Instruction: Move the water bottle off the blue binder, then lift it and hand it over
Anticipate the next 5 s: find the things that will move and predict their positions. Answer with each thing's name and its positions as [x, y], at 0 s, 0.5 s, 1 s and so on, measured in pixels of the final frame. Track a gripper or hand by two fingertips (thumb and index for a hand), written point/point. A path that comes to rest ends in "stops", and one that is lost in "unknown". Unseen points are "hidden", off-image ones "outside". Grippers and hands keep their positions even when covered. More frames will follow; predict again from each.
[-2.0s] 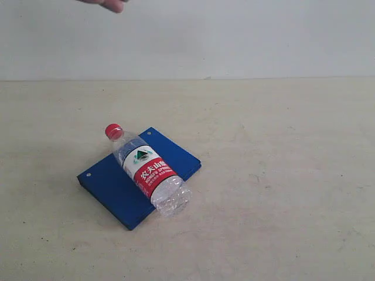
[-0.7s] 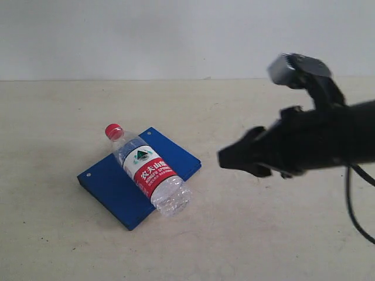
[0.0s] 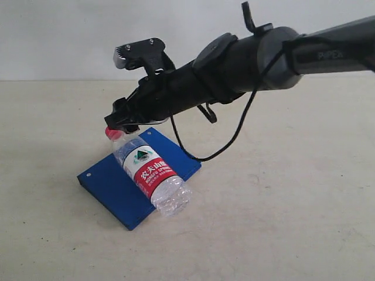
clear water bottle with red cap: [150, 172] [144, 178] [155, 169] [182, 148] [212, 107] [241, 83] [257, 73] [265, 81] [263, 78] stops
human hand: outside [111, 0]/[137, 2] [114, 0]/[144, 6] outside outside outside outside outside outside outside outside
robot's right gripper: [111, 124]/[139, 112] [106, 141]/[131, 130] [107, 130]/[123, 123] [125, 101]/[139, 93] [183, 53]/[197, 46] [229, 37]/[244, 31] [247, 23]/[262, 17] [247, 29]/[269, 19] outside [225, 17]/[260, 3] [197, 174]/[225, 165]

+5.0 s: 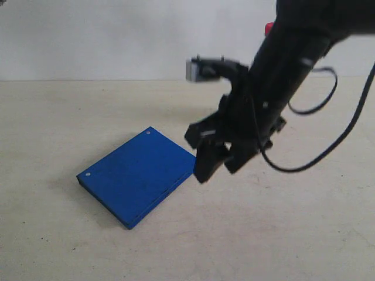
blue binder: [139, 176] [139, 176] [139, 176] [139, 176] [139, 176] [147, 180] [147, 180] [144, 177] [154, 160] [155, 151] [152, 148]
robot's left gripper: outside outside outside [52, 139]/[79, 135] [72, 158]/[99, 153] [84, 165]/[108, 161] [88, 167]/[111, 162] [84, 165]/[107, 162] [84, 164]/[107, 161] [117, 130]/[125, 124] [63, 105]/[76, 95]
robot's right gripper: [197, 174]/[225, 165] [128, 183]/[156, 189] [146, 179]/[173, 189] [148, 173]/[174, 184] [150, 164]/[175, 178] [164, 189]/[191, 201] [160, 191]/[187, 203] [133, 173]/[157, 183] [157, 163]/[163, 164] [178, 171]/[184, 170] [180, 166]/[183, 164]

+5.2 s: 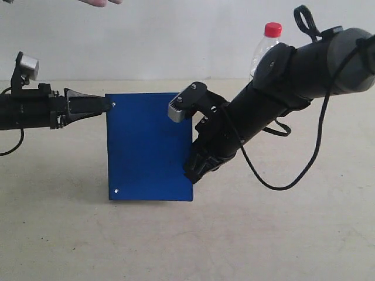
blue binder: [150, 147] [150, 146] [149, 145] [129, 132] [82, 102] [50, 75] [81, 58] [128, 70] [119, 97] [142, 101] [124, 101]
human hand: [103, 0]/[121, 1] [105, 0]/[128, 3] [108, 0]/[132, 4] [111, 0]/[135, 4] [99, 23]/[116, 28] [88, 40]/[99, 44] [102, 11]/[101, 19] [126, 10]/[114, 23] [112, 46]/[98, 59] [105, 66]/[100, 90] [83, 54]/[81, 90]
robot's left gripper: [71, 106]/[79, 100] [90, 119]/[96, 116] [119, 123]/[123, 124] [97, 109]/[102, 109] [40, 89]/[50, 92] outside/[6, 48] outside/[3, 38] outside outside stops
robot's right gripper: [189, 171]/[190, 170] [191, 167]/[192, 166] [192, 168]/[193, 167] [191, 172]/[209, 153] [242, 117]/[243, 117] [241, 68]/[242, 68] [244, 72]/[245, 72] outside outside [351, 228]/[352, 228] [356, 221]/[356, 222]

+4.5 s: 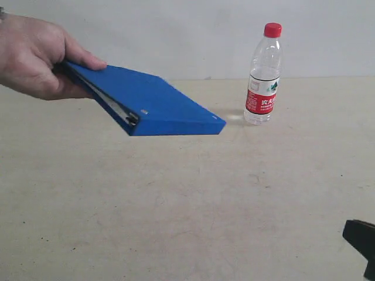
blue binder: [142, 101] [124, 101] [116, 118] [118, 131] [117, 133] [128, 136] [132, 138] [130, 138] [127, 142] [125, 153] [127, 142]
human hand: [105, 66]/[100, 90] [83, 54]/[81, 90] [76, 70]/[75, 107] [77, 82]/[75, 117] [76, 79]/[72, 116] [84, 76]/[79, 117] [88, 74]/[81, 116] [86, 72]/[79, 115] [85, 79]/[79, 121] [89, 97]/[83, 136] [88, 88]/[84, 127]
robot's right gripper: [351, 228]/[352, 228] [356, 221]/[356, 222] outside outside outside outside stops

